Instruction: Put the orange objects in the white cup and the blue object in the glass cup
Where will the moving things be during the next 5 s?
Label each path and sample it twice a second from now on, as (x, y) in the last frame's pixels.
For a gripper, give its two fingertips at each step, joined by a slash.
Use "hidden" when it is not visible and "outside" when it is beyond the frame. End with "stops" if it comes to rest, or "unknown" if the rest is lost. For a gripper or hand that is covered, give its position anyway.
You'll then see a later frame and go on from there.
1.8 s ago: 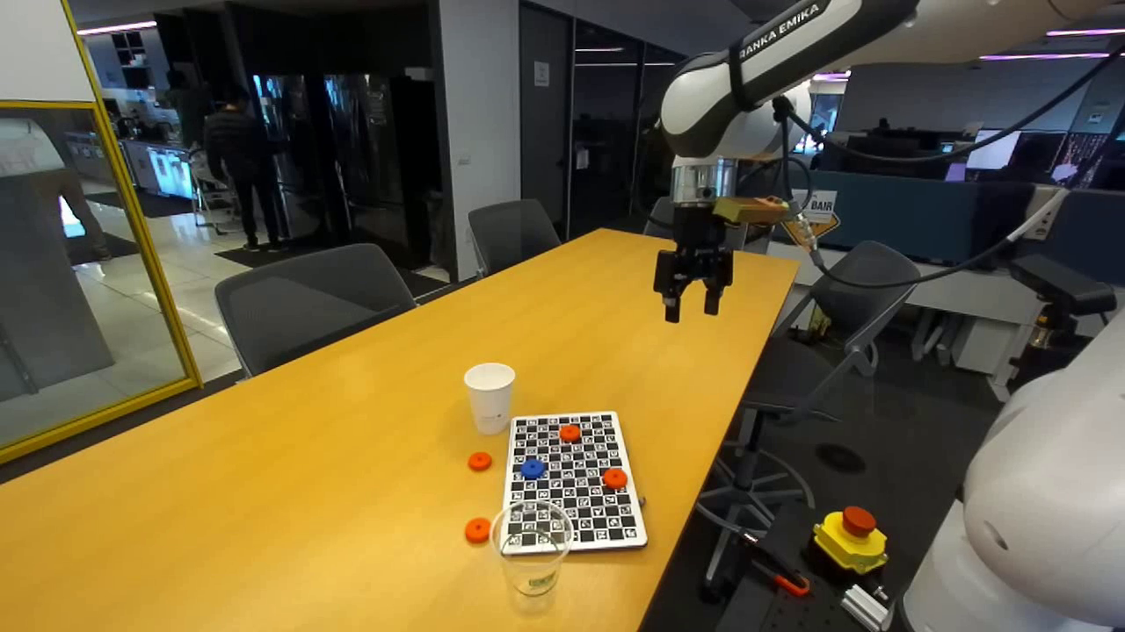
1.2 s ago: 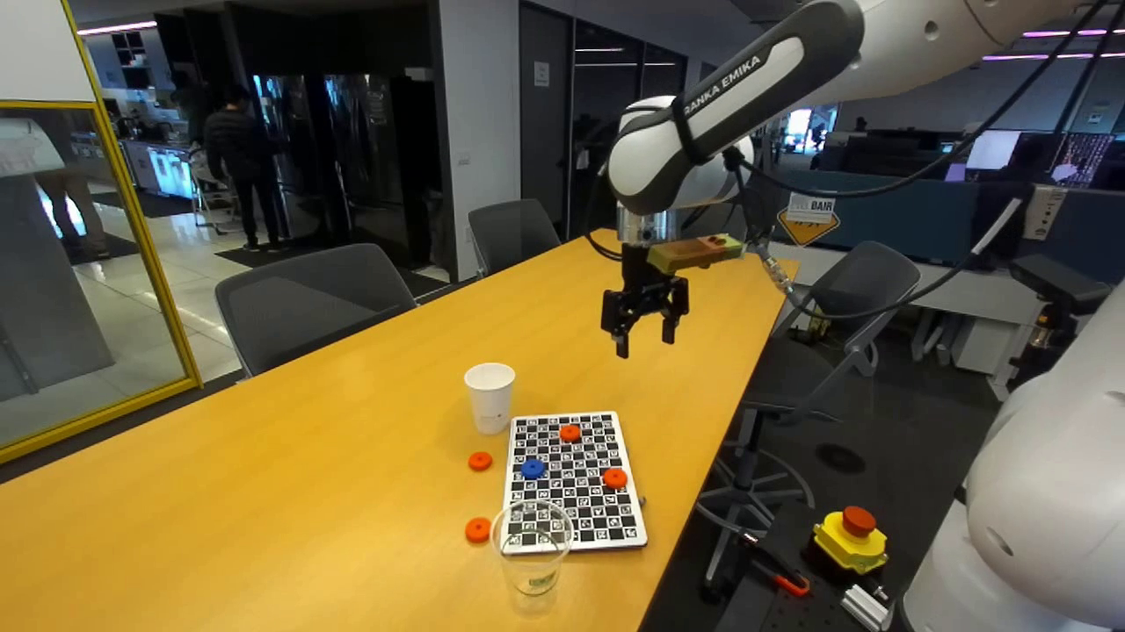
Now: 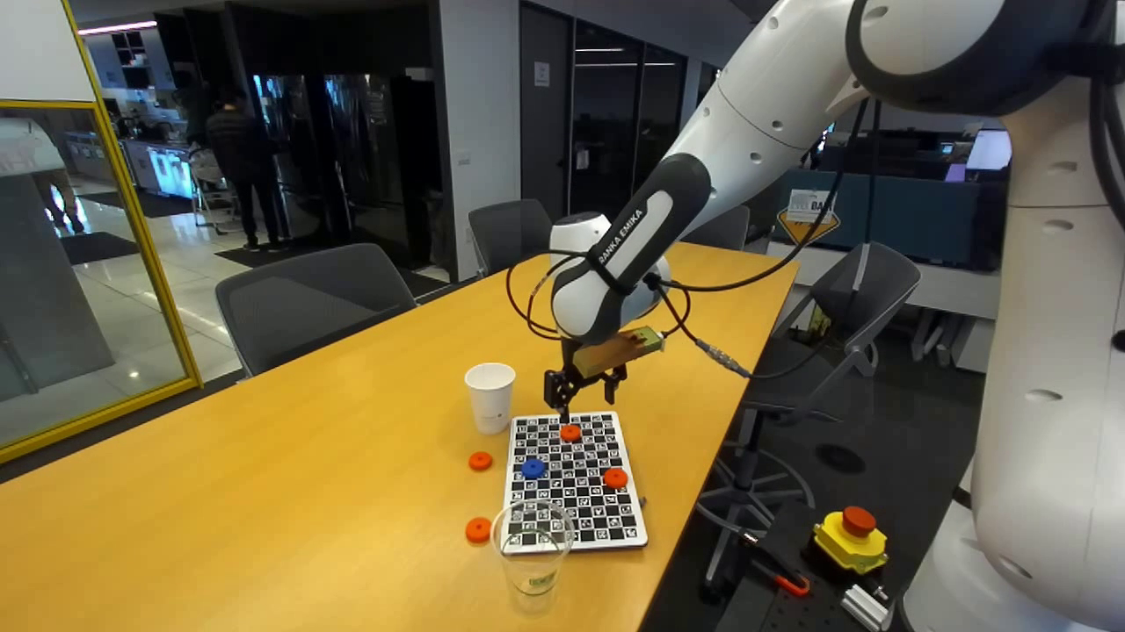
orange disc: (569, 432) (569, 432) (569, 432) (570, 432) (567, 424) (550, 394) (520, 370) (501, 355) hidden hidden hidden
gripper: (608, 402)/(568, 420) (595, 412)/(555, 430) (591, 419)/(552, 437) (583, 425)/(558, 437) (578, 426)/(561, 434) (558, 382)/(540, 390) (526, 346)/(507, 353) (503, 356)/(486, 363) (504, 360)/(478, 371) (501, 356)/(462, 375) (485, 391)/(442, 416)

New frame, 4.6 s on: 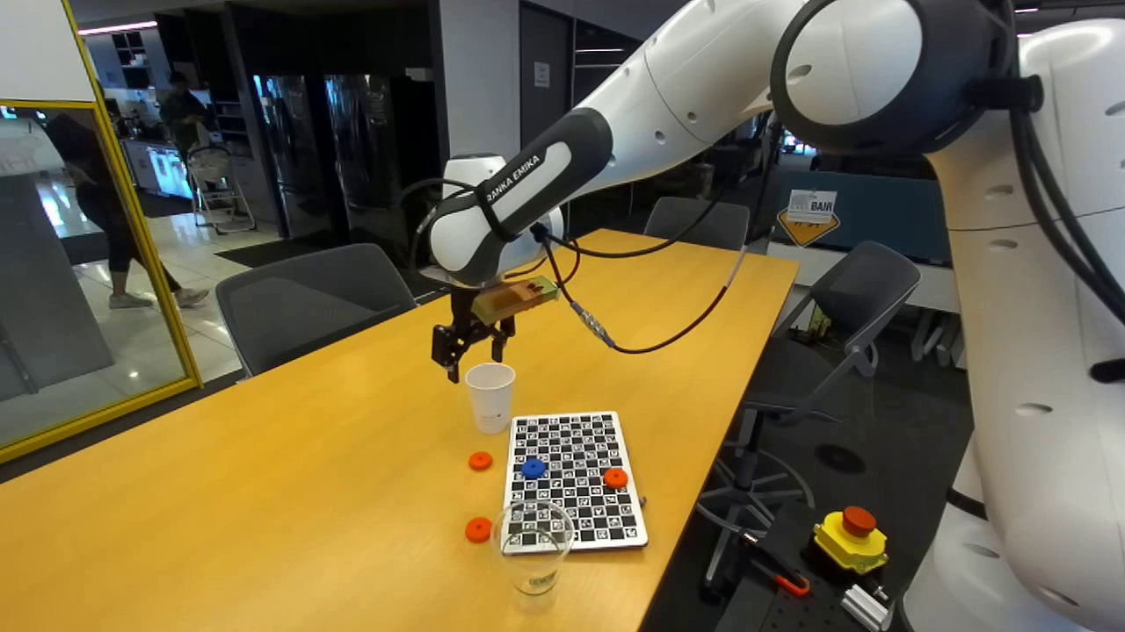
orange disc: (480, 460) (480, 460) (480, 460) (480, 460) (480, 460) (480, 460) (480, 460) (478, 461) (462, 446) (453, 410) (465, 371)
gripper: (496, 360)/(457, 380) (486, 399)/(443, 425) (497, 424)/(452, 451) (499, 441)/(456, 467) (498, 449)/(456, 475) (498, 448)/(456, 473) (498, 448)/(459, 471) (488, 459)/(470, 470) (475, 452)/(456, 464) (455, 401)/(436, 412) (477, 367)/(459, 377)

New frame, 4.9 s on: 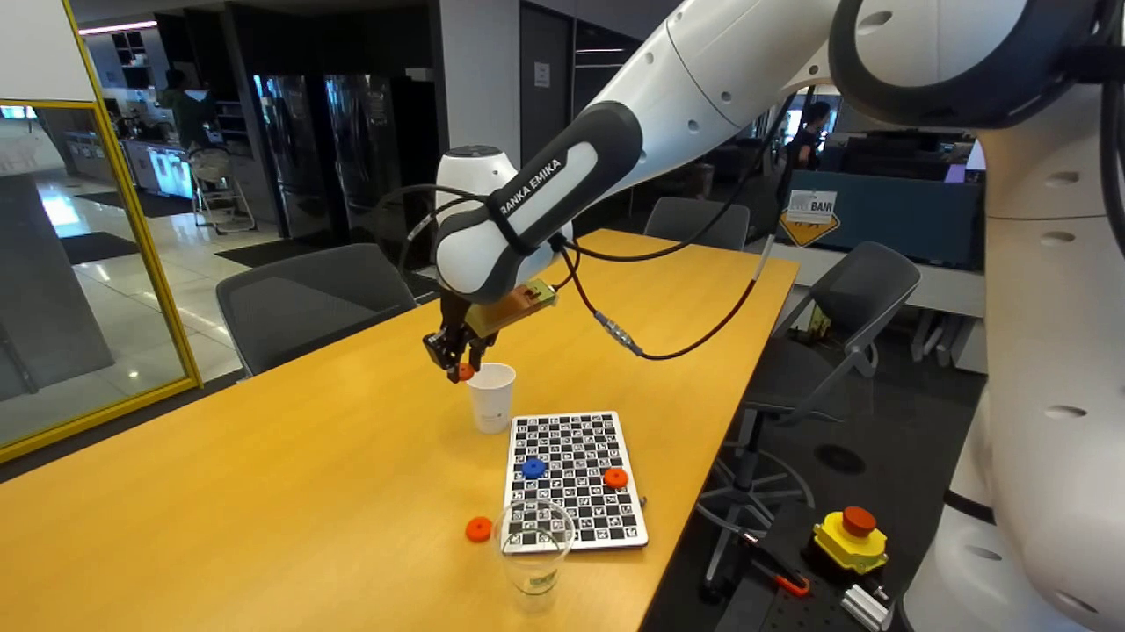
orange disc: (462, 372) (483, 363) hidden hidden hidden hidden hidden hidden hidden hidden hidden
gripper: (473, 369)/(455, 379) (495, 361)/(477, 370) (501, 363)/(476, 376) (509, 360)/(468, 380) (531, 388)/(486, 410) (552, 428)/(507, 452) (561, 449)/(517, 473) (559, 453)/(515, 475) (556, 453)/(513, 475) (545, 460)/(524, 470) (539, 460)/(519, 470)

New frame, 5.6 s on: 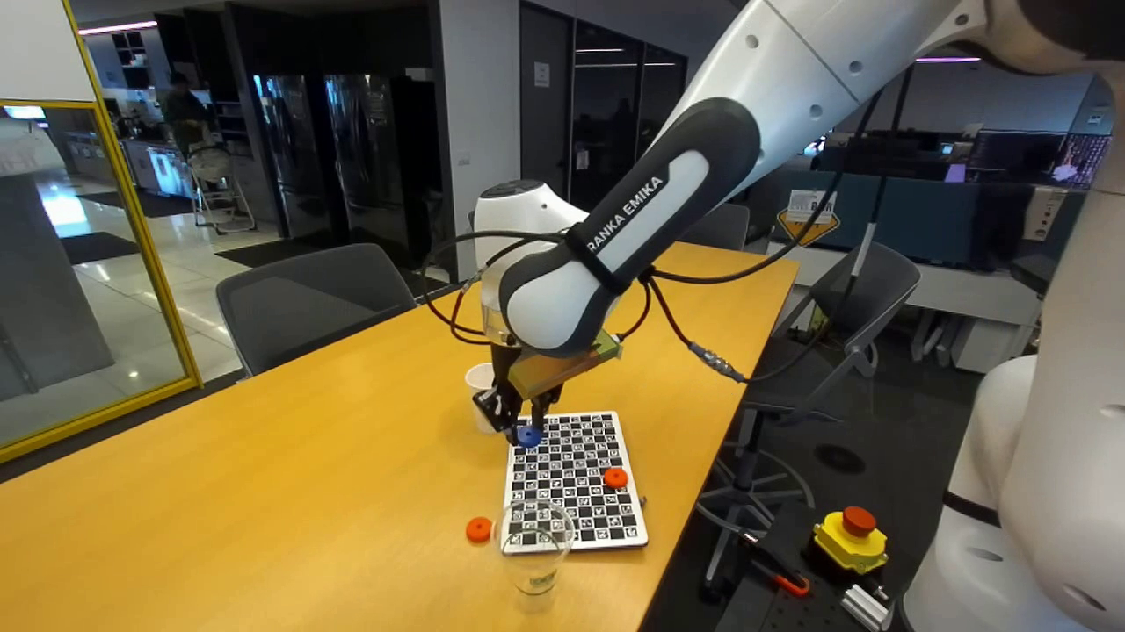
blue disc: (527, 435) (527, 471) (537, 512) (544, 526) (546, 520) (543, 518) (520, 586) (527, 593) stops
gripper: (536, 428)/(514, 440) (533, 453)/(509, 470) (543, 500)/(519, 525) (551, 516)/(527, 542) (552, 505)/(528, 530) (549, 496)/(525, 521) (559, 479)/(508, 529) (575, 436)/(521, 474) (614, 417)/(561, 443) (630, 443)/(579, 466) (632, 464)/(580, 479)

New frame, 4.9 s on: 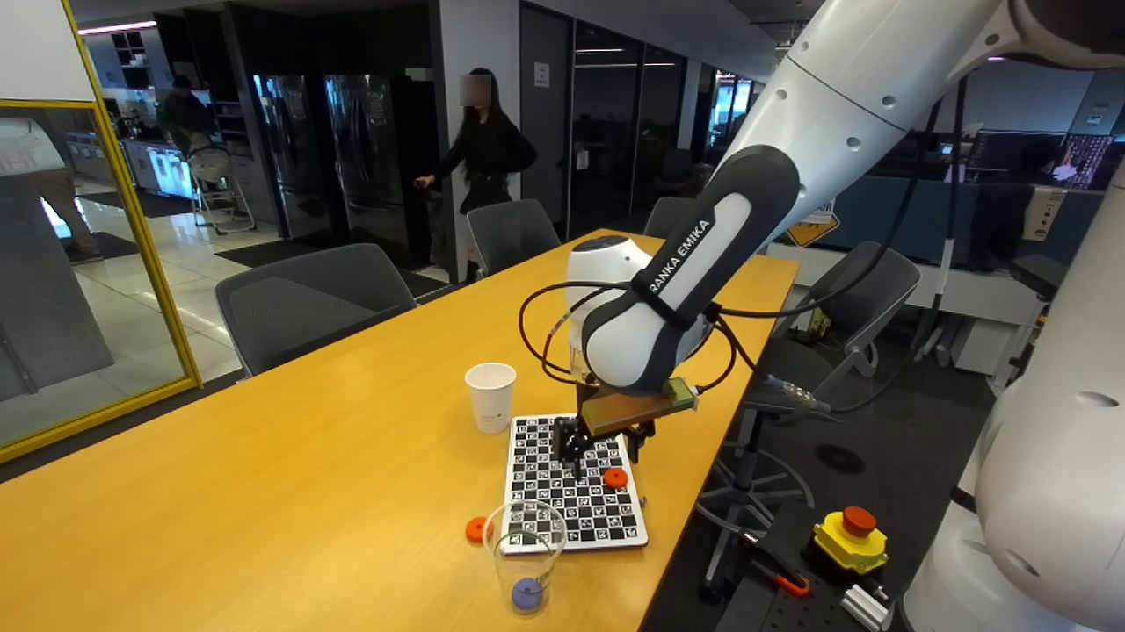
orange disc: (613, 478) (613, 478) (613, 478) (614, 477) (621, 476) (606, 451) (586, 423) (547, 390) (510, 365) (493, 365) hidden
gripper: (630, 459)/(579, 476) (637, 469)/(586, 484) (639, 470)/(588, 484) (641, 469)/(591, 482) (633, 475)/(606, 482) (628, 472)/(606, 477) (600, 425)/(578, 432) (555, 373)/(533, 378) (520, 363)/(500, 369) (503, 364)/(483, 370) (506, 365)/(478, 374)

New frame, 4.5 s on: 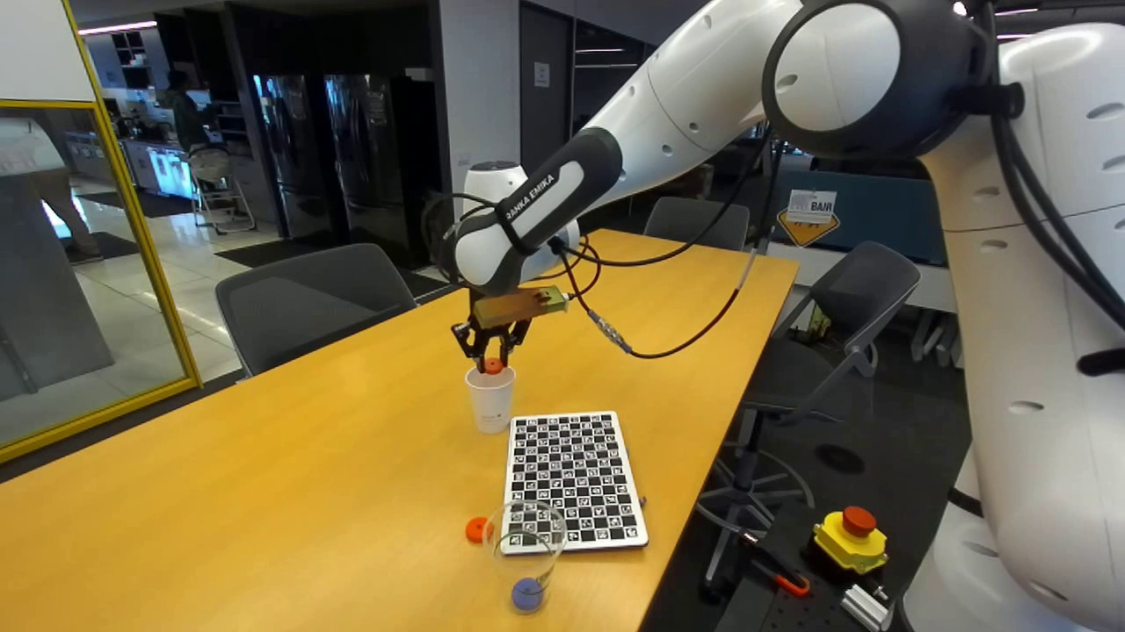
gripper: (503, 364)/(483, 370) (507, 365)/(477, 375) (506, 361)/(464, 380) (493, 393)/(458, 425) (499, 437)/(474, 477) (499, 471)/(480, 516) (493, 491)/(479, 538) (492, 500)/(480, 548) (494, 501)/(484, 547) (485, 503)/(475, 549) (482, 513)/(474, 547)

